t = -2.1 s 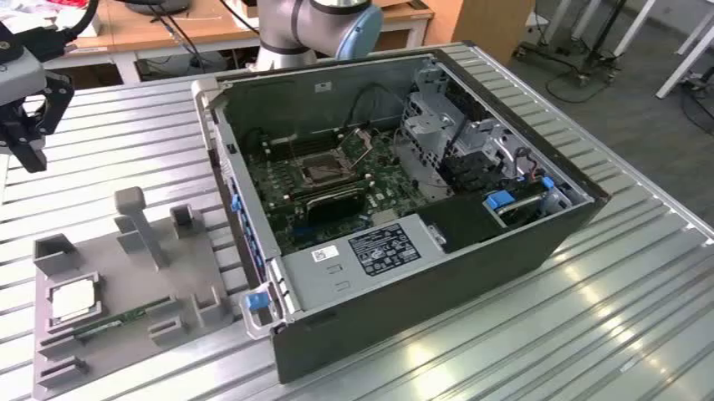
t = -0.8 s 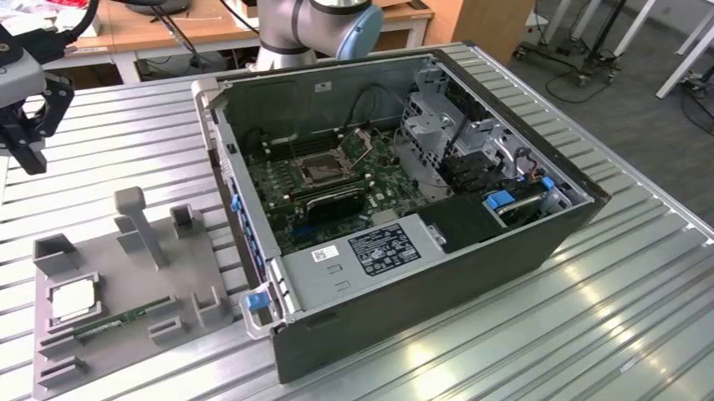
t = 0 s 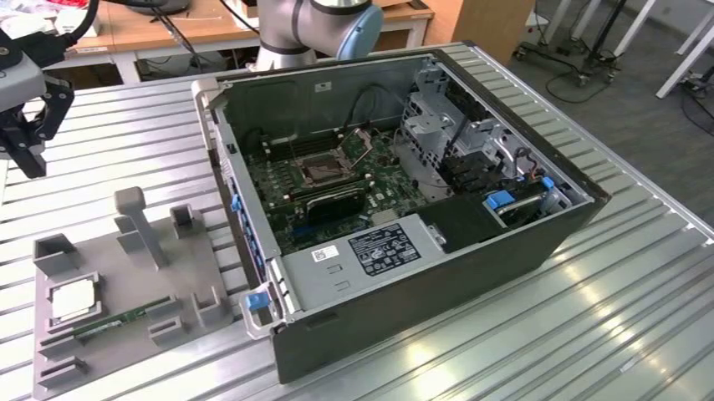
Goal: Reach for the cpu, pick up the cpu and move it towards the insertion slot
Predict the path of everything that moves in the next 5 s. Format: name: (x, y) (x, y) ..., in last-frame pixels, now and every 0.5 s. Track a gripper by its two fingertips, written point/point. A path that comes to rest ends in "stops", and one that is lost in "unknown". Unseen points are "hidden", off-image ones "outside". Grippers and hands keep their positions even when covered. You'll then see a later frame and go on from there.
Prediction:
black two-finger gripper: (32, 177)/(42, 174) (32, 179)/(42, 176) (32, 181)/(42, 178) (32, 184)/(42, 180) (33, 186)/(43, 182) (34, 188)/(44, 184) (36, 190)/(46, 186) (37, 192)/(47, 188) (38, 194)/(48, 190) stops

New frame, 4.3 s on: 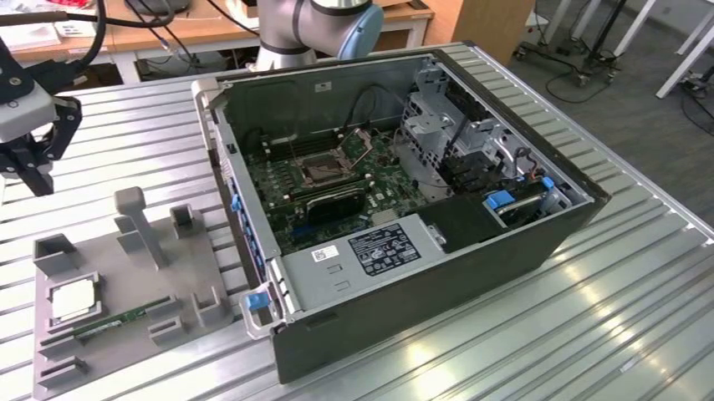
black two-finger gripper: (39, 195)/(49, 192) (40, 196)/(50, 193) (42, 198)/(52, 194) (43, 199)/(53, 195) (44, 200)/(54, 197) (46, 203)/(56, 199) (47, 205)/(57, 202) (49, 208)/(59, 204) stops

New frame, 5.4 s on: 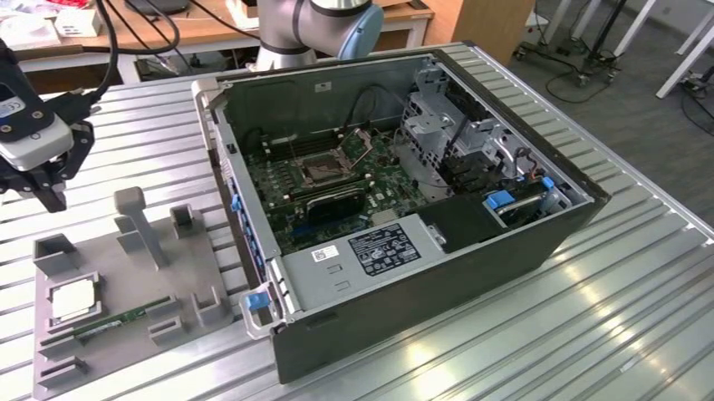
black two-finger gripper: (52, 212)/(62, 208) (54, 213)/(64, 210) (55, 215)/(65, 212) (57, 217)/(67, 214) (56, 219)/(66, 215) (56, 221)/(66, 217) (55, 223)/(65, 219) (54, 226)/(64, 223) (51, 232)/(61, 228) (50, 238)/(60, 235) (50, 241)/(60, 238)

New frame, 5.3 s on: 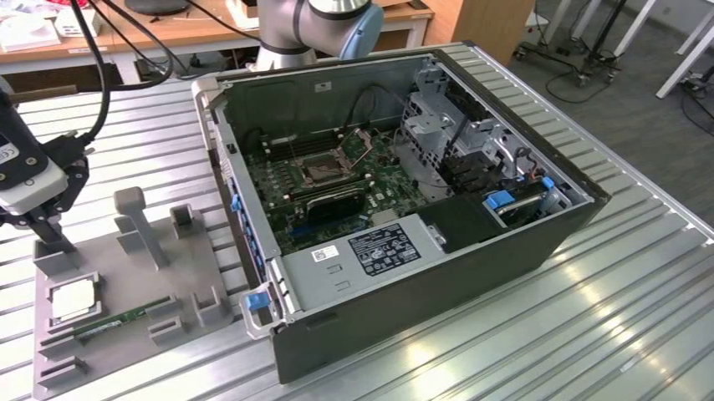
black two-finger gripper: (50, 243)/(60, 239) (50, 244)/(60, 241) (50, 246)/(60, 242) (49, 248)/(59, 244) (48, 249)/(58, 246) (48, 251)/(58, 248) (47, 253)/(57, 250) stops

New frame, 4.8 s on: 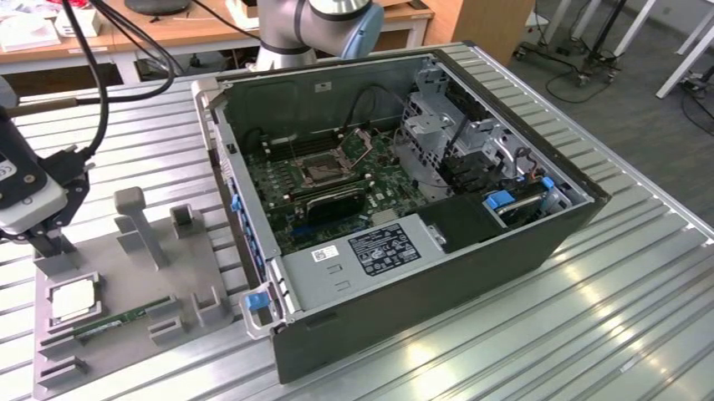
black two-finger gripper: (46, 256)/(56, 253) (46, 258)/(56, 254) (46, 260)/(56, 256) (46, 262)/(56, 258) (46, 266)/(56, 262) (46, 270)/(56, 267) (46, 275)/(56, 271) (47, 278)/(57, 275) stops

